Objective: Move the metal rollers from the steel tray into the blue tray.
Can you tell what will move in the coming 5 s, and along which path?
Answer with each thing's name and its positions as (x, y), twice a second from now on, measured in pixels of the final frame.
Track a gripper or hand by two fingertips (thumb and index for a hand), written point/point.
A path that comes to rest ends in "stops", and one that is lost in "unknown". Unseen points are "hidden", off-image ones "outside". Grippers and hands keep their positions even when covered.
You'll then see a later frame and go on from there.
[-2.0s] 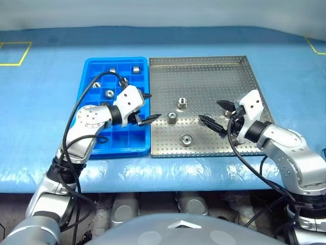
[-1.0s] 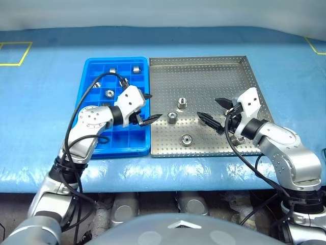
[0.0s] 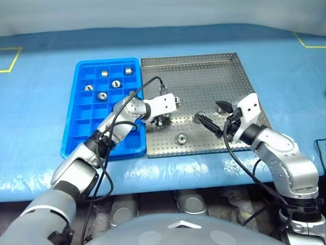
metal roller: (166, 119) (166, 107) (97, 90) (92, 99) hidden hidden (84, 113) hidden (99, 106) (102, 104) (105, 103)
metal roller: (182, 138) (180, 138) (184, 139) (190, 141) (189, 140) (184, 139) (181, 137) (149, 107) (101, 116) (91, 128) (96, 135)
metal roller: (176, 102) (174, 102) (179, 102) (187, 104) (185, 104) (180, 103) (175, 102) (174, 103) (186, 105) (192, 106) (195, 108)
metal roller: (222, 109) (221, 108) hidden (236, 112) (234, 112) (227, 110) (222, 108) (221, 108) (235, 114) (242, 117) (245, 119)
metal roller: (232, 136) (231, 135) (234, 138) (240, 143) (239, 142) (235, 139) (231, 136) (230, 136) (239, 143) (243, 148) (246, 150)
left gripper: (171, 122)/(167, 113) (170, 109)/(167, 102) (105, 91)/(98, 85) (110, 96)/(99, 89) (135, 101)/(120, 91) (162, 125)/(153, 113) (183, 143)/(179, 132) (154, 111)/(147, 101) (108, 120)/(96, 112) (97, 130)/(84, 122) (120, 115)/(97, 100)
right gripper: (197, 115)/(215, 102) (198, 113)/(216, 101) (186, 111)/(204, 98) (182, 110)/(198, 96) (187, 110)/(204, 97) (197, 111)/(217, 100) (205, 113)/(226, 103) (195, 115)/(214, 103) (181, 114)/(198, 100) (171, 121)/(184, 104) (171, 119)/(185, 102)

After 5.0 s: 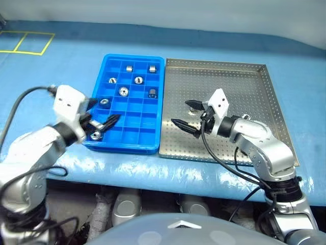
metal roller: (105, 103) (92, 109) (82, 114) (81, 114) hidden (85, 112) (83, 113) hidden hidden hidden hidden
metal roller: (96, 135) (87, 140) (80, 146) (79, 146) hidden (83, 144) (81, 145) (84, 143) (88, 141) (92, 138) (92, 138)
metal roller: (195, 108) (183, 104) (174, 103) (172, 103) (185, 103) (175, 101) (171, 101) (152, 107) (129, 115) (106, 123) (107, 125)
metal roller: hidden (207, 120) (198, 117) (198, 117) (210, 120) (201, 118) (199, 117) hidden hidden hidden (207, 119)
metal roller: (245, 119) hidden (222, 108) (221, 107) (235, 113) (225, 109) (223, 108) (226, 110) (231, 112) (235, 114) (236, 114)
left gripper: (120, 115)/(97, 100) (179, 101)/(164, 92) (179, 106)/(170, 97) (174, 95)/(167, 89) (174, 96)/(160, 86) (186, 102)/(172, 94) (178, 101)/(171, 95) (163, 104)/(152, 99) (144, 109)/(128, 104) (124, 113)/(104, 108) (159, 111)/(143, 95)
right gripper: (171, 119)/(185, 102) (184, 121)/(201, 106) (186, 125)/(205, 110) (182, 122)/(200, 106) (175, 120)/(191, 104) (183, 122)/(202, 108) (184, 119)/(203, 105) (177, 121)/(195, 105) (169, 123)/(184, 105) (160, 125)/(174, 106) (185, 117)/(202, 107)

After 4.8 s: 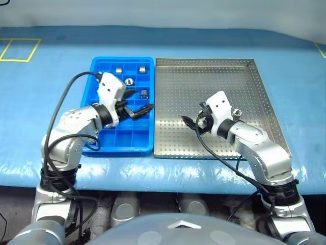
metal roller: hidden (89, 110) (89, 110) (89, 110) (89, 110) (89, 110) (89, 110) (89, 109) (96, 106) (101, 104) hidden
metal roller: (92, 138) hidden hidden hidden hidden hidden hidden (86, 141) (91, 138) (95, 135) (95, 135)
metal roller: (208, 121) (206, 116) (205, 102) (207, 87) (206, 73) (205, 65) (206, 63) (207, 63) (215, 65) (215, 94) (199, 112)
metal roller: (236, 114) hidden hidden (228, 113) (227, 112) (229, 111) (230, 108) (189, 98) (141, 98) (130, 104) (131, 108)
metal roller: hidden hidden hidden (237, 141) (236, 140) (235, 139) (236, 139) hidden (247, 147) (247, 148) hidden
left gripper: (154, 105)/(137, 91) (166, 119)/(153, 100) (165, 124)/(151, 106) (165, 125)/(151, 106) (167, 125)/(154, 107) (169, 126)/(155, 107) (167, 125)/(154, 106) (135, 114)/(119, 97) (109, 112)/(89, 98) (110, 115)/(88, 102) (130, 114)/(110, 100)
right gripper: (181, 116)/(200, 104) (189, 120)/(206, 111) (197, 117)/(209, 111) (209, 100)/(220, 94) (221, 101)/(230, 96) (224, 107)/(235, 103) (221, 108)/(233, 102) (179, 100)/(193, 93) (133, 101)/(147, 92) (122, 104)/(137, 92) (152, 105)/(169, 94)
human hand: outside outside outside outside outside outside outside outside (221, 68)/(220, 62) (215, 99)/(212, 90) outside

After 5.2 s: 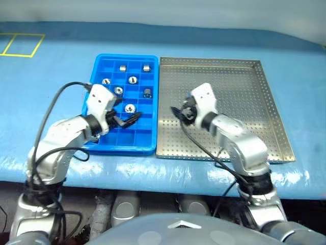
metal roller: hidden (80, 113) (84, 111) (86, 110) (92, 108) (94, 107) (95, 106) (95, 106) (96, 106) (95, 106) (87, 110)
metal roller: (94, 136) hidden hidden hidden (88, 139) (89, 138) (90, 137) (90, 137) hidden hidden hidden
metal roller: (191, 112) (189, 110) (193, 108) (183, 107) (134, 112) (132, 120) (129, 123) (127, 125) (124, 131) (122, 140) (118, 144)
metal roller: (130, 109) hidden (117, 111) hidden (123, 110) (125, 109) (126, 109) (126, 109) (127, 109) (127, 109) (119, 111)
metal roller: hidden hidden hidden hidden (239, 141) (240, 142) (241, 143) (241, 143) hidden hidden (234, 136)
left gripper: (141, 113)/(123, 99) (169, 118)/(155, 100) (168, 121)/(155, 103) (150, 114)/(134, 97) (106, 101)/(84, 86) (110, 103)/(88, 89) (109, 102)/(87, 89) (94, 97)/(69, 85) (118, 102)/(97, 89) (158, 111)/(142, 96) (177, 116)/(162, 99)
right gripper: (171, 107)/(189, 96) (186, 105)/(203, 98) (182, 109)/(197, 100) (173, 108)/(186, 100) (123, 116)/(141, 107) (122, 124)/(138, 114) (120, 127)/(136, 117) (119, 129)/(134, 119) (141, 120)/(159, 109) (180, 110)/(200, 99) (214, 126)/(232, 119)

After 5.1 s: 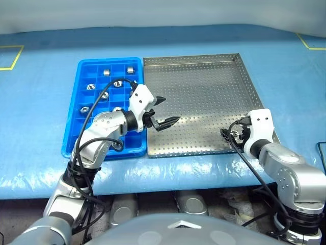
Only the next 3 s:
metal roller: (118, 144) (119, 143) (119, 143) (125, 140) (124, 140) (120, 142) (121, 141)
metal roller: (118, 111) (118, 111) hidden (127, 109) (128, 108) hidden hidden
metal roller: (234, 136) (238, 136) (193, 115) (149, 112) (144, 119) (138, 122) (139, 122)
left gripper: (180, 117)/(166, 99) (177, 117)/(162, 100) (145, 101)/(127, 85) (123, 96)/(102, 81) (136, 102)/(116, 87) (159, 112)/(142, 95) (161, 116)/(143, 100)
right gripper: (221, 130)/(238, 123) (227, 135)/(241, 128) (180, 115)/(196, 107) (138, 113)/(152, 102) (148, 117)/(164, 104) (189, 115)/(207, 107) (185, 109)/(204, 99)

